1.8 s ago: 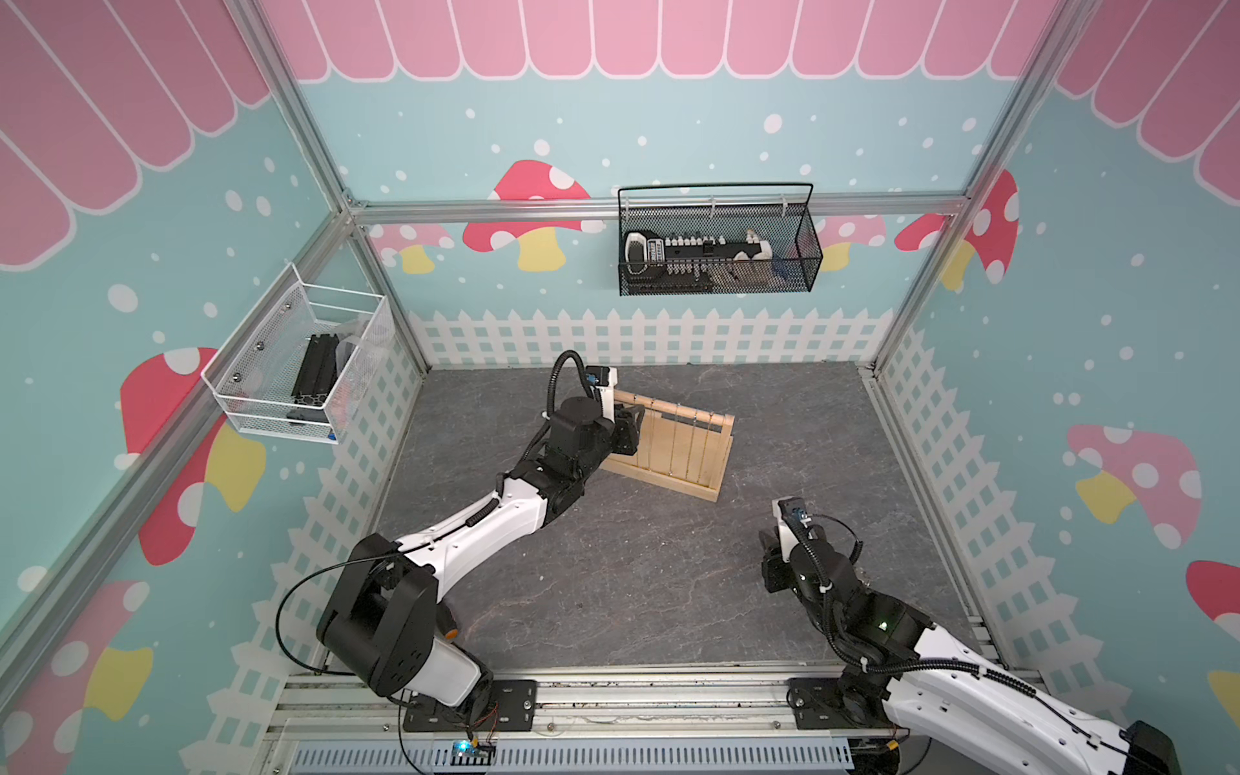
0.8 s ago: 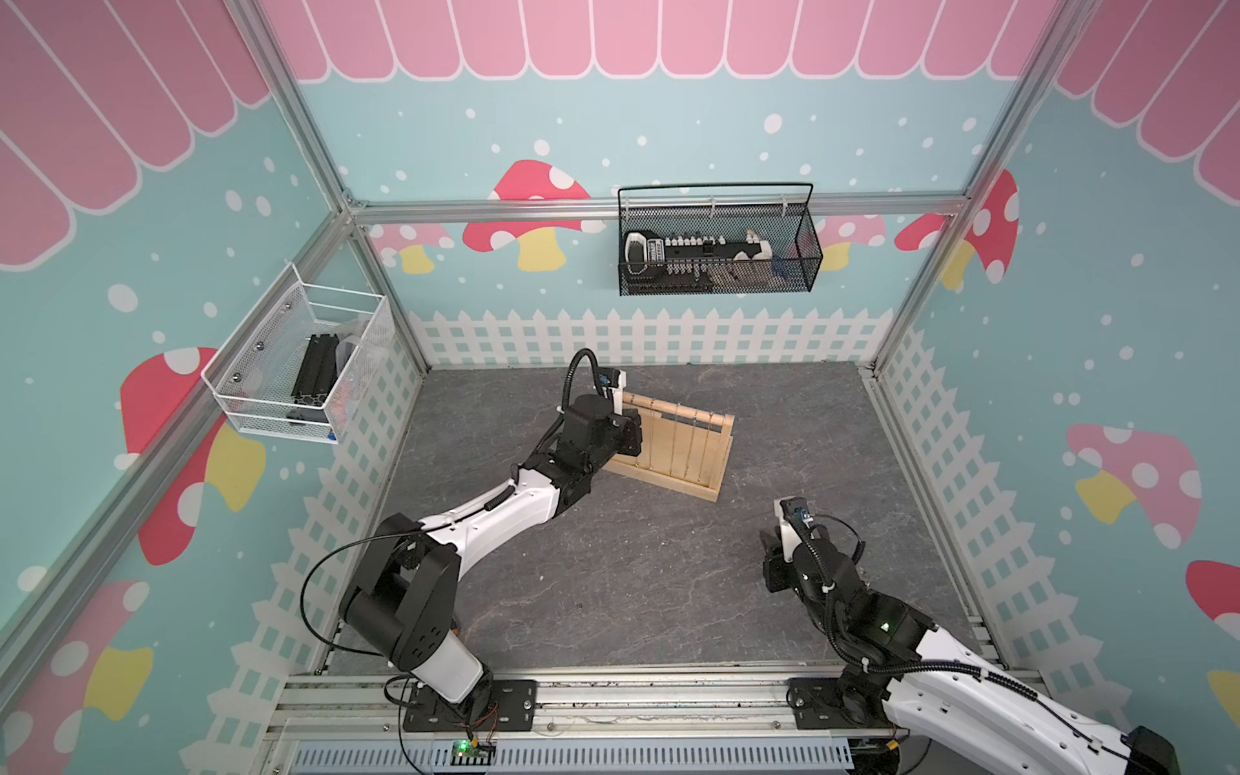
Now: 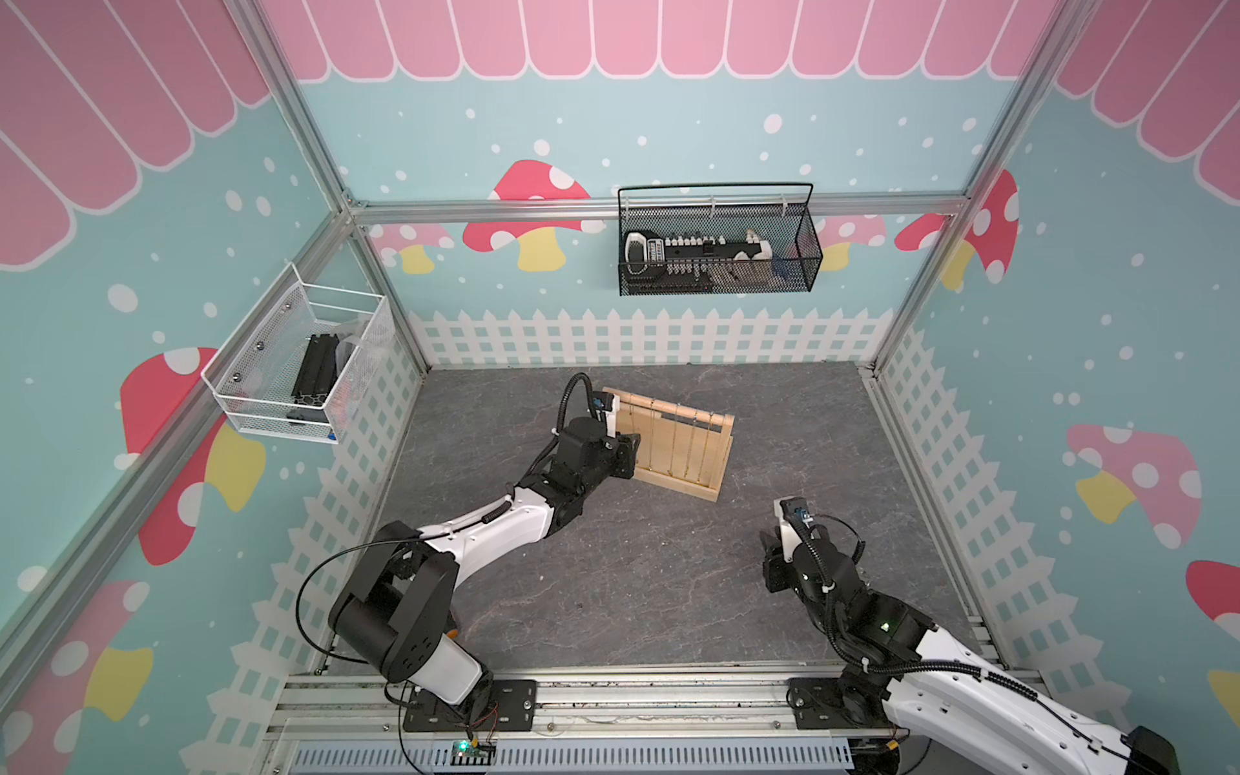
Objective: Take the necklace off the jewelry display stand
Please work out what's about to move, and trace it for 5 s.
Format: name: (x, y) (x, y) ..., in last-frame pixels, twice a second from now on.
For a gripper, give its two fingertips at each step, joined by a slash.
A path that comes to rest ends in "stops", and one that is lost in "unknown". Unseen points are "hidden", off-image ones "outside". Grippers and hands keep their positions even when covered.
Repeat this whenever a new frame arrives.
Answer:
thin chain necklace: (635, 434) (635, 434) (635, 434) (635, 434) (635, 434) (635, 434) (633, 433) (630, 431) (619, 430) (601, 428) (614, 461)
robot's left gripper: (622, 435)/(640, 437) (621, 413)/(639, 415) (626, 416)/(635, 417) (614, 403)/(619, 403) (610, 411)/(631, 414) (621, 420)/(639, 423) (627, 418)/(637, 419) (629, 414)/(632, 415) (608, 409)/(609, 410) (580, 384)/(582, 384) (611, 430)/(612, 430)

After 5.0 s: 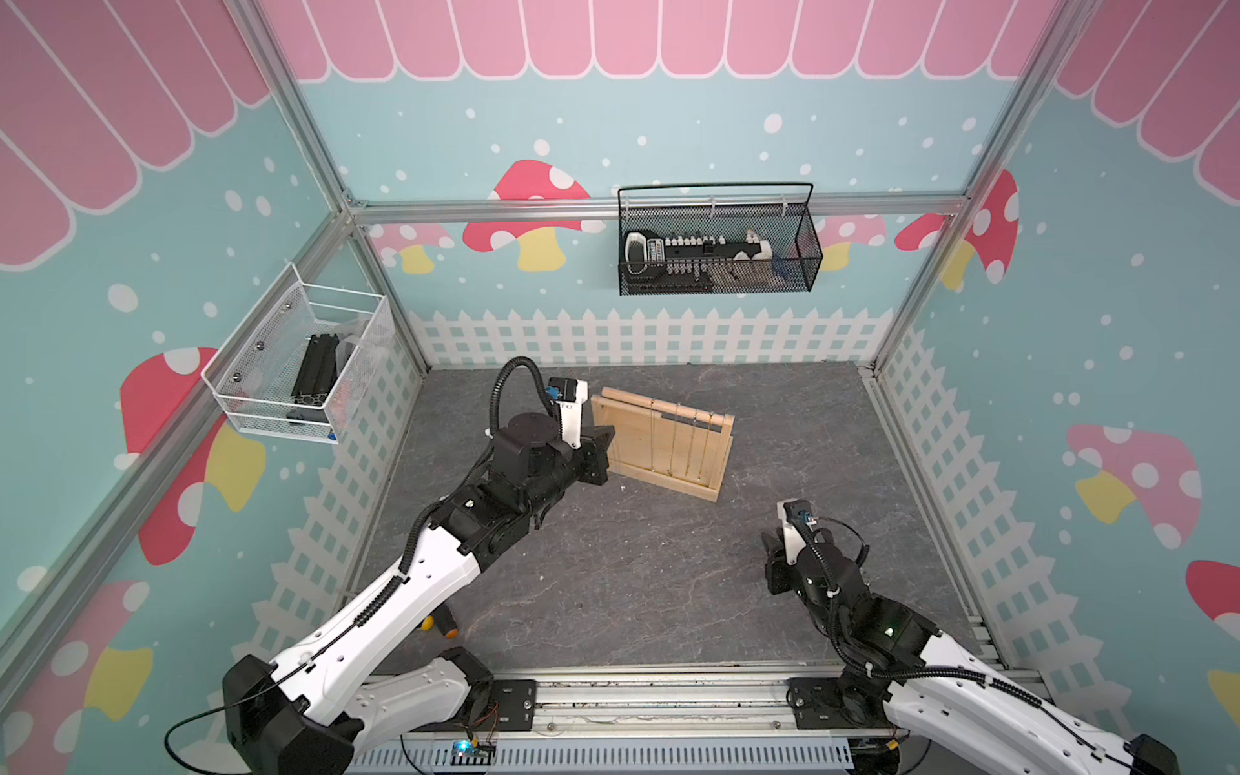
thin chain necklace: (614, 461) (628, 531) (632, 557) (637, 584) (630, 589) (618, 590) (604, 591) (603, 591) (603, 586) (604, 580) (609, 577)
robot's left gripper: (611, 430)/(612, 430) (626, 502)/(627, 502) (626, 547)/(627, 547) (635, 566)/(635, 567) (631, 564)/(632, 565) (618, 566)/(619, 566) (605, 568)/(606, 569) (603, 573)/(604, 573) (605, 559)/(608, 560) (600, 537)/(602, 538) (604, 524)/(605, 524)

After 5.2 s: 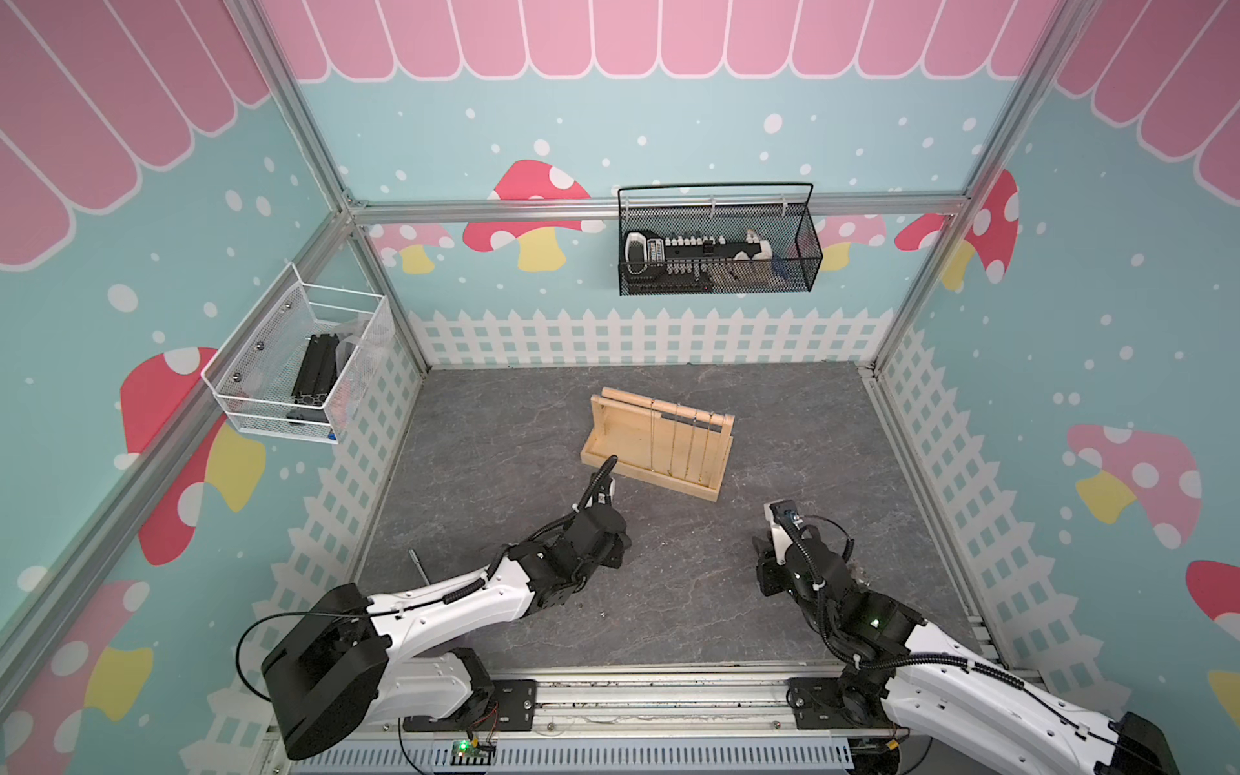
thin chain necklace: (653, 440) (653, 440) (653, 440) (653, 440) (653, 440) (653, 440) (653, 440) (643, 436) (619, 433) (615, 451) (641, 503)
robot's left gripper: (610, 522)/(611, 522) (610, 517)/(611, 517) (606, 511)/(608, 511) (603, 509)/(618, 511) (640, 447)/(658, 452) (642, 418)/(657, 422) (650, 414)/(661, 416) (648, 411)/(649, 411) (593, 382)/(594, 382) (604, 401)/(606, 401) (646, 485)/(647, 485)

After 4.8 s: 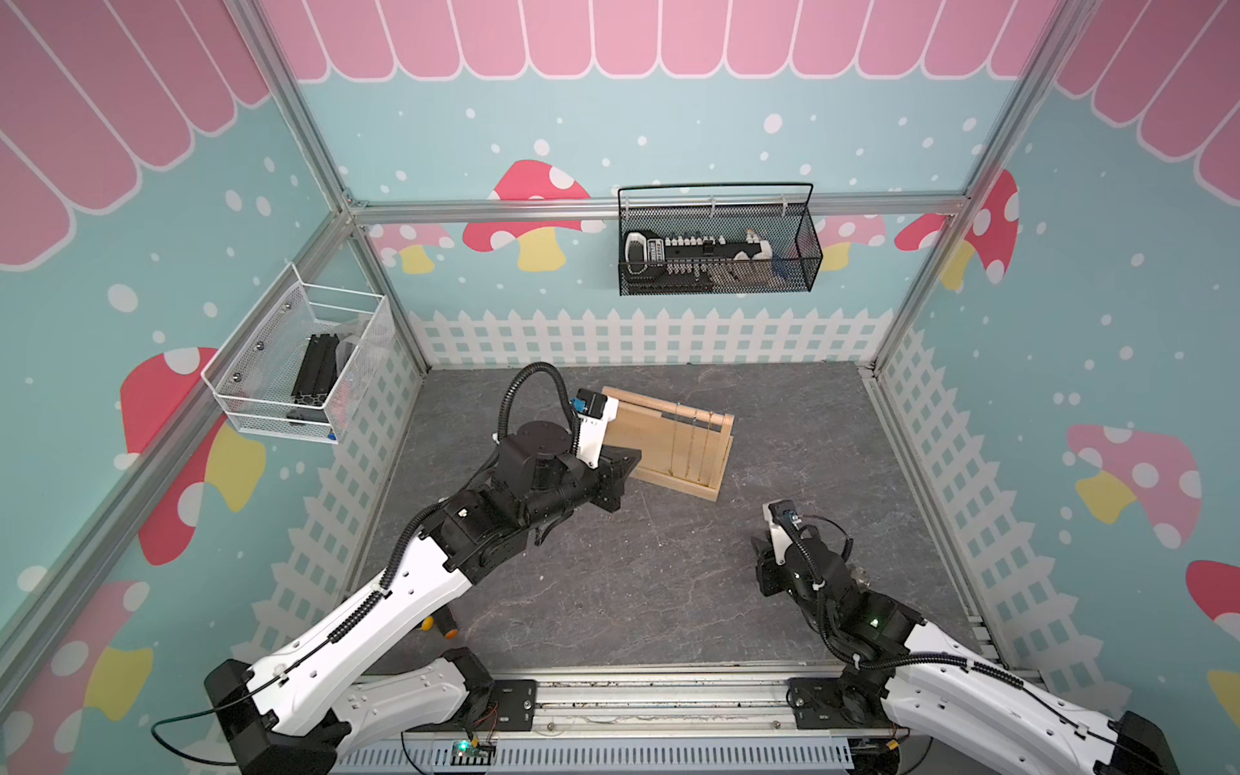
thin chain necklace: (639, 482) (644, 544) (641, 572) (643, 583) (636, 587) (629, 586) (623, 584) (621, 582) (635, 575) (642, 566) (643, 561)
robot's left gripper: (639, 454)/(640, 455) (649, 528)/(650, 529) (638, 549)/(639, 550) (641, 565)/(642, 566) (637, 562)/(638, 562) (621, 545)/(622, 546) (603, 542)/(605, 542) (610, 547)/(612, 547) (636, 530)/(637, 530) (644, 508)/(645, 509) (644, 498)/(645, 498)

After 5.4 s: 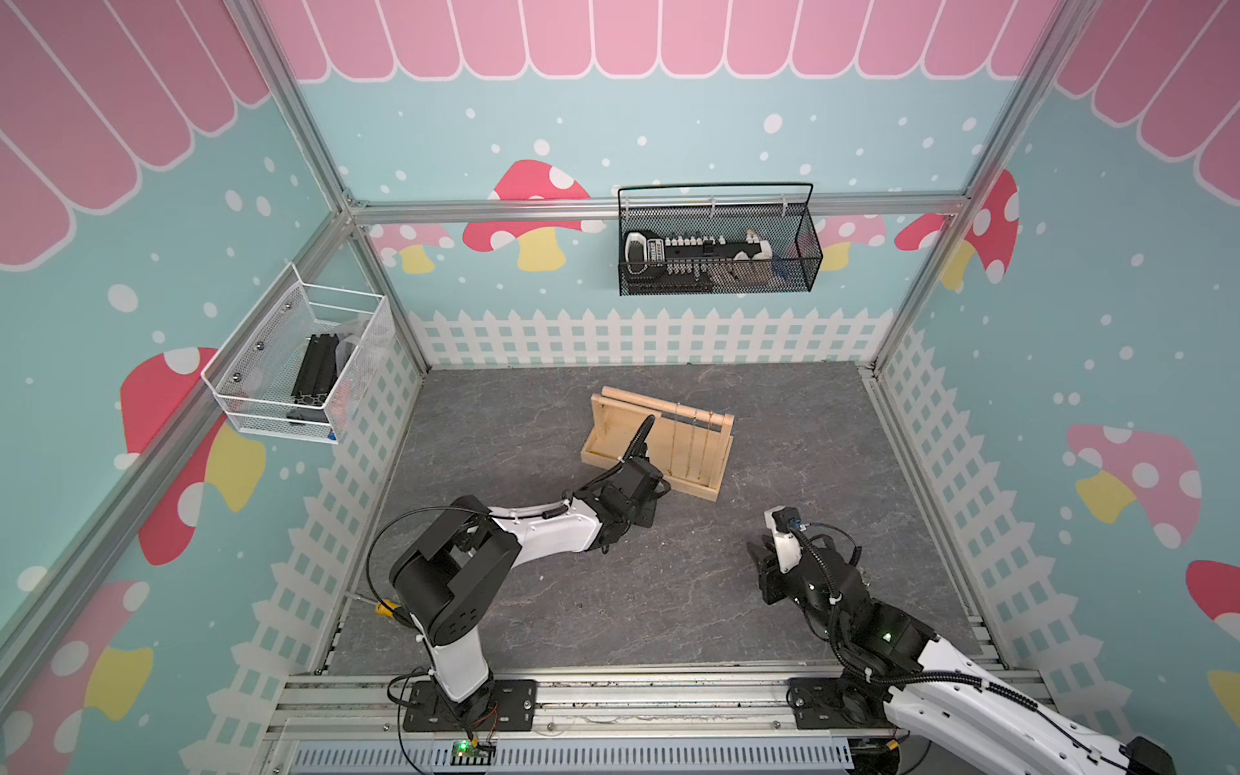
thin chain necklace: (672, 444) (672, 444) (672, 444) (672, 444) (672, 444) (672, 444) (674, 445) (663, 442) (632, 433) (628, 447) (663, 509)
robot's left gripper: (638, 494)/(639, 494) (636, 494)/(641, 496) (636, 489)/(646, 491) (673, 440)/(686, 444) (674, 426)/(685, 430) (668, 422)/(679, 425) (677, 419)/(682, 421) (669, 420)/(670, 421) (595, 390)/(596, 390) (599, 408)/(601, 408) (672, 486)/(674, 486)

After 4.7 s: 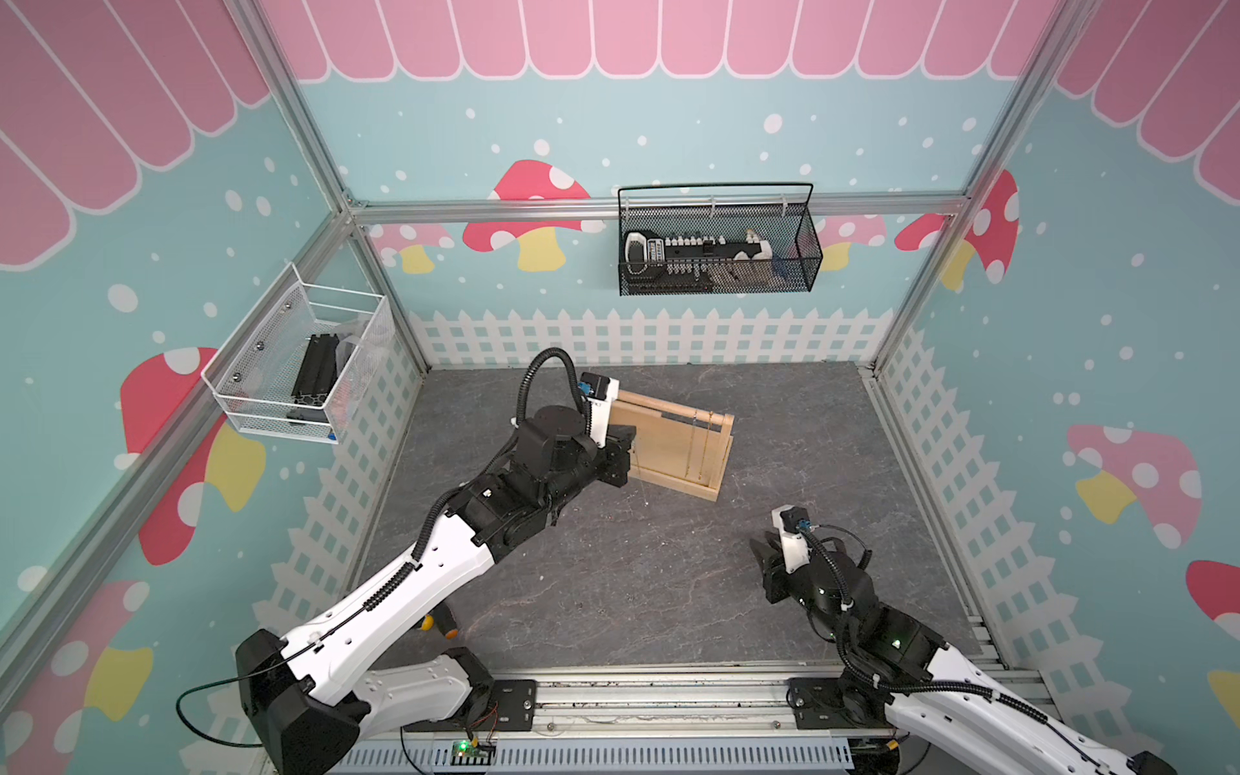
thin chain necklace: (635, 459) (673, 534) (679, 572) (679, 592) (671, 597) (666, 601) (665, 600) (663, 595) (663, 585) (664, 577) (665, 572)
robot's left gripper: (633, 430)/(635, 431) (672, 509)/(674, 510) (678, 550)/(679, 551) (678, 571)/(679, 572) (675, 584)/(676, 585) (667, 580)/(668, 581) (664, 580)/(665, 581) (658, 561)/(660, 561) (654, 538)/(655, 539) (654, 526)/(655, 527) (661, 514)/(662, 515)

